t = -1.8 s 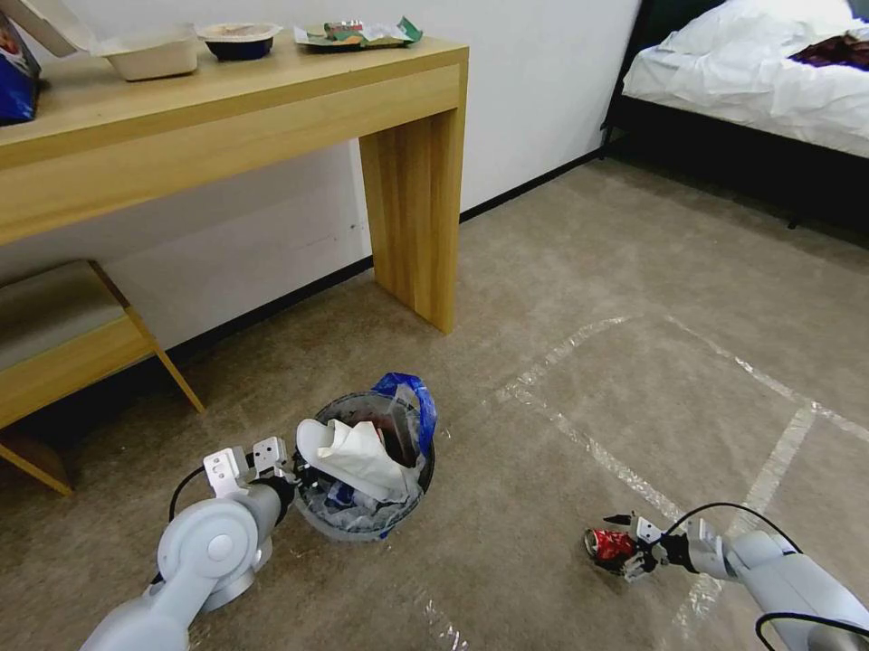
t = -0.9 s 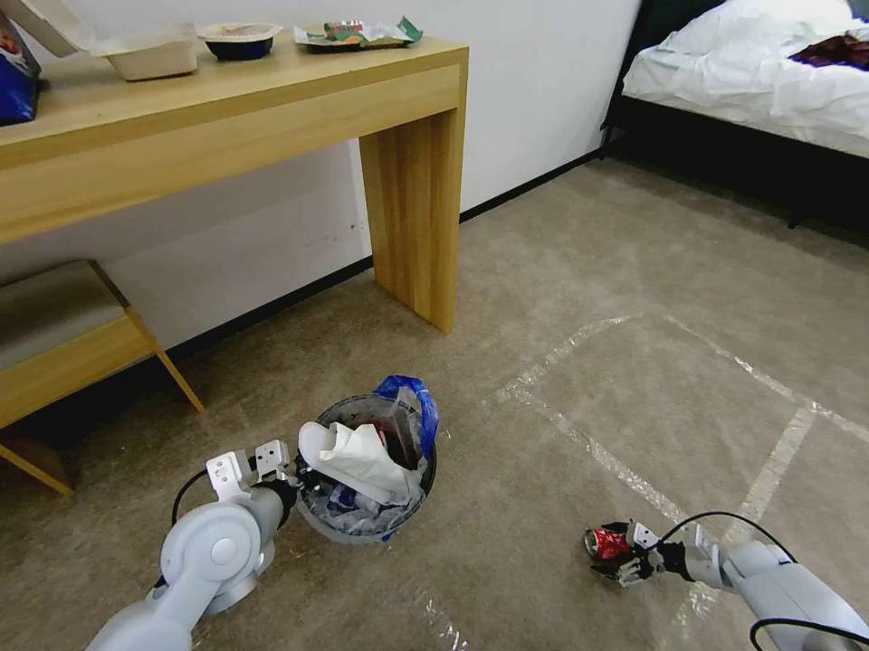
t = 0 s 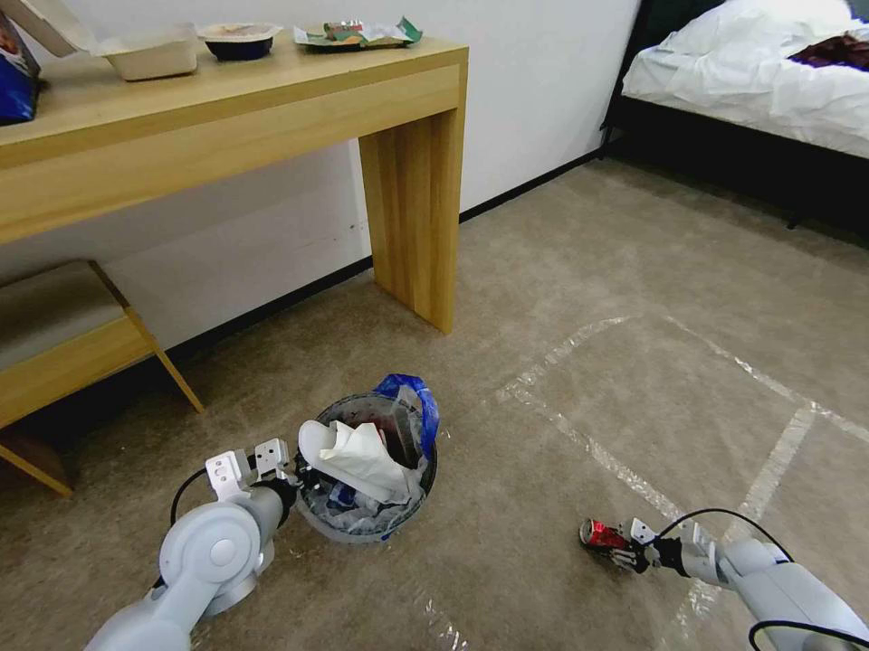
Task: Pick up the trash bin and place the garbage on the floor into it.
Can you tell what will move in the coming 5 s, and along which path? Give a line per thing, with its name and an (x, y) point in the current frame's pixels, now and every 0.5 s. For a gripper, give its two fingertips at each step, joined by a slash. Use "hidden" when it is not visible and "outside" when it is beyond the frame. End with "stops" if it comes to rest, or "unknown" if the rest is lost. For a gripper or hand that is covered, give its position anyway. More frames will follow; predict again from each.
red soda can: (604, 536) (612, 496) (613, 414) (568, 312) (490, 306) (411, 360) (356, 396) (335, 402) (343, 401) (357, 398) (363, 398)
robot's right gripper: (597, 532)/(594, 545) (596, 509)/(593, 522) (609, 419)/(604, 432) (561, 269)/(552, 283) (454, 299)/(447, 316) (381, 370)/(377, 389) (338, 394)/(333, 414) (320, 396)/(315, 415) (321, 396)/(316, 414) (340, 390)/(336, 407) (354, 401)/(351, 418)

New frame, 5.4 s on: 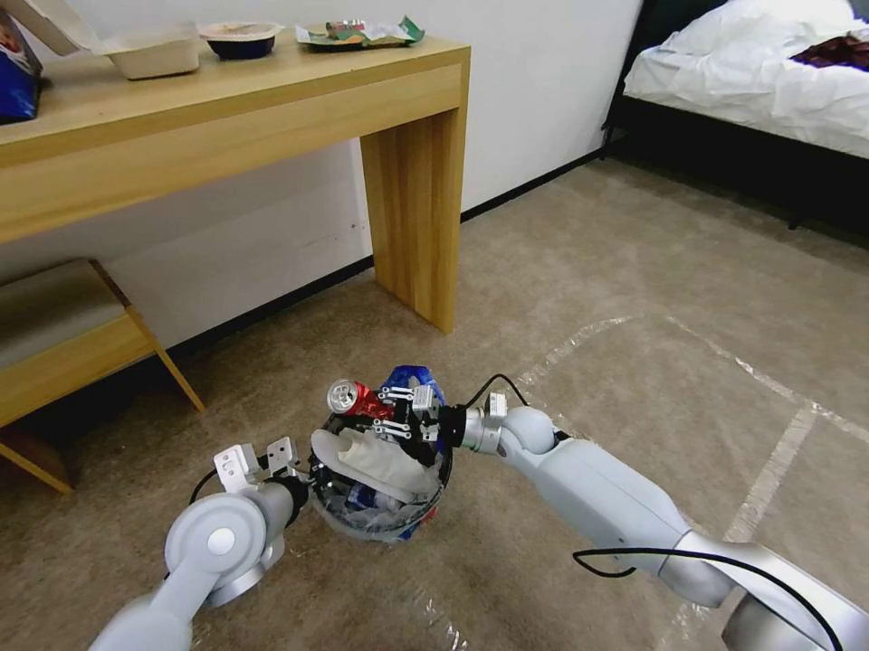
red soda can: (360, 401) (359, 400) (363, 408) (375, 439) (400, 482) (399, 487) (399, 491) (401, 496) (399, 500) (393, 501) (390, 503)
robot's left gripper: (335, 469)/(335, 469) (333, 465)/(333, 465) (333, 460)/(333, 460) (334, 460)/(334, 460) (334, 459)/(335, 459) (334, 459)/(334, 459) (334, 462)/(334, 462) (338, 471)/(338, 471) (339, 478)/(339, 478) (329, 488)/(329, 488) (327, 492)/(327, 492)
robot's right gripper: (348, 399)/(345, 416) (347, 396)/(343, 413) (351, 399)/(347, 417) (350, 410)/(346, 435) (356, 388)/(345, 444) (357, 378)/(345, 438) (409, 274)/(387, 333) (537, 220)/(500, 275) (599, 270)/(556, 318) (602, 292)/(559, 340) (599, 297)/(556, 344)

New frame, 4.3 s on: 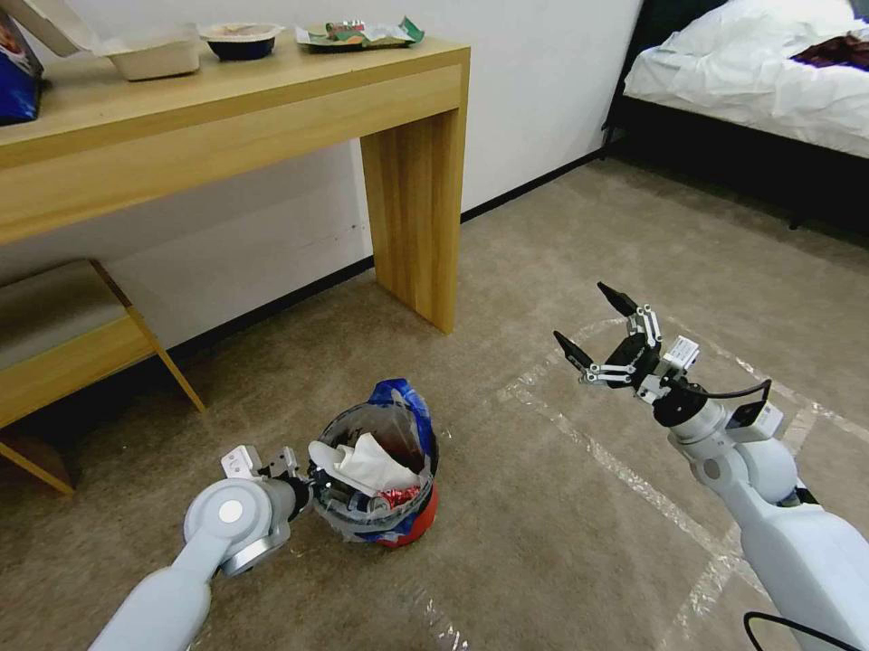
robot's left gripper: (333, 482)/(333, 482) (329, 490)/(329, 490) (322, 499)/(330, 493) (313, 502)/(343, 482) (304, 499)/(347, 470) (300, 494)/(346, 467) (283, 477)/(334, 451) (248, 383)/(305, 369) (234, 326)/(297, 326) (249, 333)/(310, 332) (249, 334)/(310, 332)
robot's right gripper: (604, 287)/(560, 335) (599, 295)/(556, 343) (595, 299)/(553, 345) (590, 303)/(548, 349) (585, 308)/(544, 354) (584, 308)/(543, 353) (583, 307)/(542, 350) (624, 285)/(574, 308) (670, 330)/(609, 333) (689, 346)/(626, 344) (688, 345)/(625, 343)

